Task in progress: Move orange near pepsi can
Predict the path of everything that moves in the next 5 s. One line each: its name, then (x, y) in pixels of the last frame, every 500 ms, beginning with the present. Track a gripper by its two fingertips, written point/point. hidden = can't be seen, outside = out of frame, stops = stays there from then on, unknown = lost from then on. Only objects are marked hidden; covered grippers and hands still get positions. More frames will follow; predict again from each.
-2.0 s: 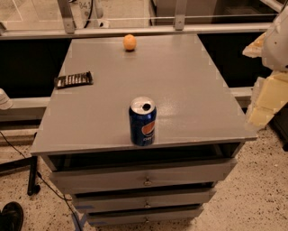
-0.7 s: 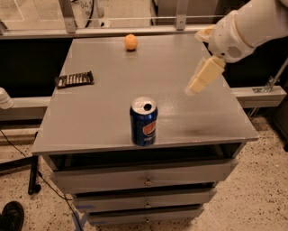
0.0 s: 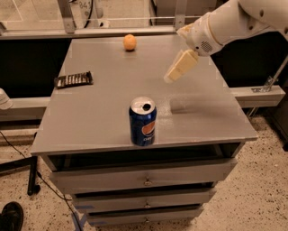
robot gripper with yellow fingers: (167, 80)/(178, 32) (159, 79)/(177, 34) (146, 72)/(171, 35) (135, 64)/(163, 34) (130, 60)/(155, 34) (124, 57)/(147, 33) (120, 56)/(141, 34) (119, 57)/(140, 35) (117, 57)/(139, 35) (118, 53)/(135, 36) (121, 49)/(134, 36)

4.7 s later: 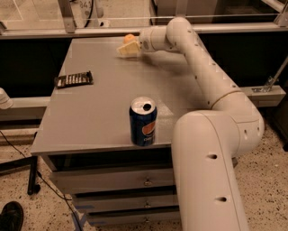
orange: (130, 42) (131, 41) (133, 39) (136, 35) (144, 34) (151, 55) (155, 63) (161, 64) (170, 74) (179, 86) (187, 99)
robot gripper with yellow fingers: (118, 51)/(134, 37) (122, 48)/(134, 35) (126, 45)/(134, 33) (130, 41)/(137, 30) (138, 42)/(145, 28) (143, 63)/(151, 48) (147, 70)/(155, 56) (153, 72)/(161, 57) (163, 82)/(170, 66) (172, 95)/(179, 78) (181, 109)/(187, 90)

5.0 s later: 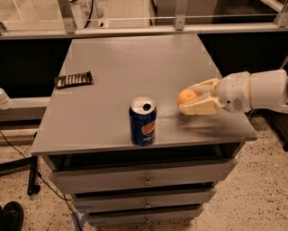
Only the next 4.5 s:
orange: (187, 99) (183, 111) (177, 117) (172, 120) (169, 120) (167, 120) (166, 120) stops
robot gripper with yellow fingers: (181, 109)/(187, 90) (178, 121)/(182, 101) (173, 128)/(176, 107) (168, 131)/(171, 108) (166, 131)/(168, 109) (164, 131)/(166, 109) (165, 137)/(166, 106) (172, 140)/(172, 96) (187, 133)/(190, 80) (197, 129)/(202, 69)

